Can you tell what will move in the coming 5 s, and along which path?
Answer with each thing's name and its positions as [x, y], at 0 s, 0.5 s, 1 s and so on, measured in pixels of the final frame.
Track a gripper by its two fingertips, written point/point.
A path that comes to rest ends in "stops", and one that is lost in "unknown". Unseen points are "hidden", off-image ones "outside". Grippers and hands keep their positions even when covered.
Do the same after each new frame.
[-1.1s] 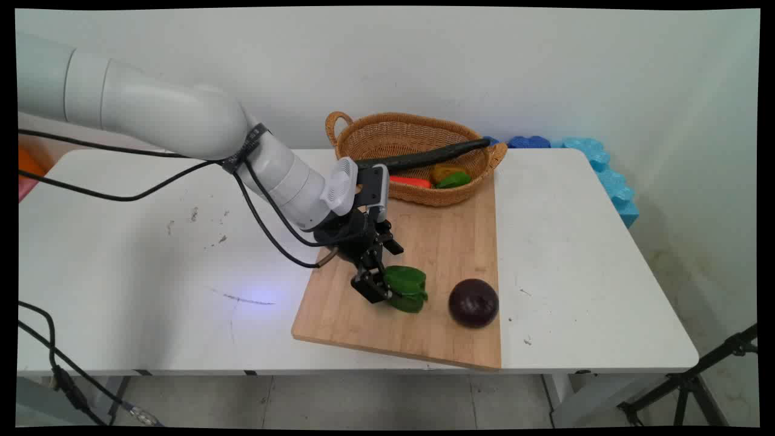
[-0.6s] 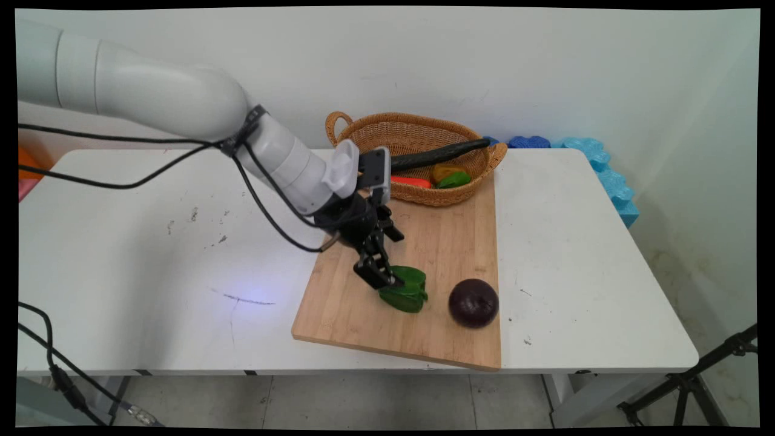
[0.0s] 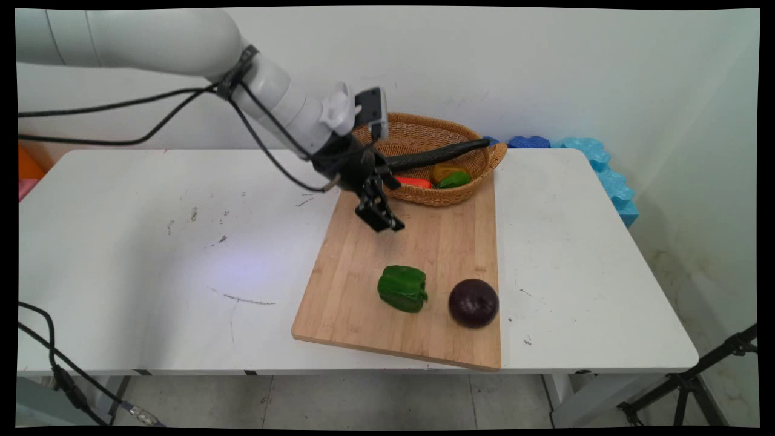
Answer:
long dark green cucumber: [420, 159] [420, 159] [420, 159] [420, 159] [420, 159] [419, 157] [417, 149] [416, 133] [415, 126] [412, 146] [407, 182]
black two-finger gripper: [401, 228]/[397, 185] [401, 202]/[396, 164] [402, 176]/[395, 142] [402, 157]/[394, 127] [402, 166]/[398, 137] [404, 168]/[401, 147] [405, 161]/[403, 145] [405, 145]/[403, 129] [402, 139]/[400, 123] [395, 160]/[395, 143] [389, 196]/[389, 177]

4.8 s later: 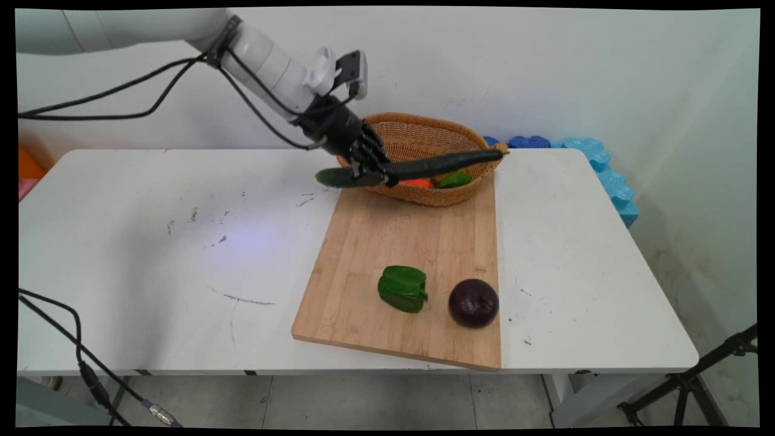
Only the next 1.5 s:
long dark green cucumber: [409, 170] [405, 201] [404, 224] [403, 239]
black two-finger gripper: [390, 183]/[390, 165] [386, 215]/[388, 197] [387, 236]/[388, 216] [387, 249]/[389, 229]

